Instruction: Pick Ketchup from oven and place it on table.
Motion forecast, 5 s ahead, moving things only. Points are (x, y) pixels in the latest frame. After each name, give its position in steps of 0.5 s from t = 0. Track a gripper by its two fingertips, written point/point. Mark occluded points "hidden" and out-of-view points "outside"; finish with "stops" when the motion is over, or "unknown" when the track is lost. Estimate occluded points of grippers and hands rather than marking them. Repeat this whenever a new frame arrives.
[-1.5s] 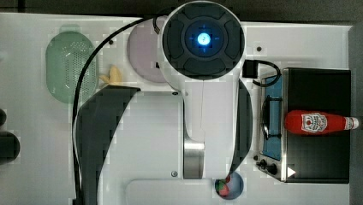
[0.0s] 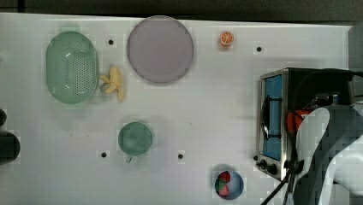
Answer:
red ketchup bottle: (320, 122) (320, 122) (320, 123) (324, 124) (332, 121) hidden hidden (167, 87) (203, 104) (203, 106) (198, 102)
gripper: (322, 143)/(316, 109) (325, 138)/(324, 108) (317, 142)/(318, 113) (308, 138)/(309, 118) (322, 132)/(321, 109) (318, 104)/(309, 73) (209, 92)/(190, 69) (172, 115)/(155, 100) (199, 126)/(187, 111) (202, 125)/(188, 107) (192, 132)/(177, 115)

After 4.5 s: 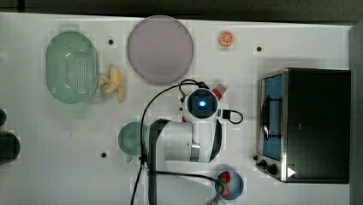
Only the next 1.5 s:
gripper: (202, 125)/(188, 108) (192, 133)/(177, 116) (203, 108)/(183, 83) (206, 99)/(176, 64)

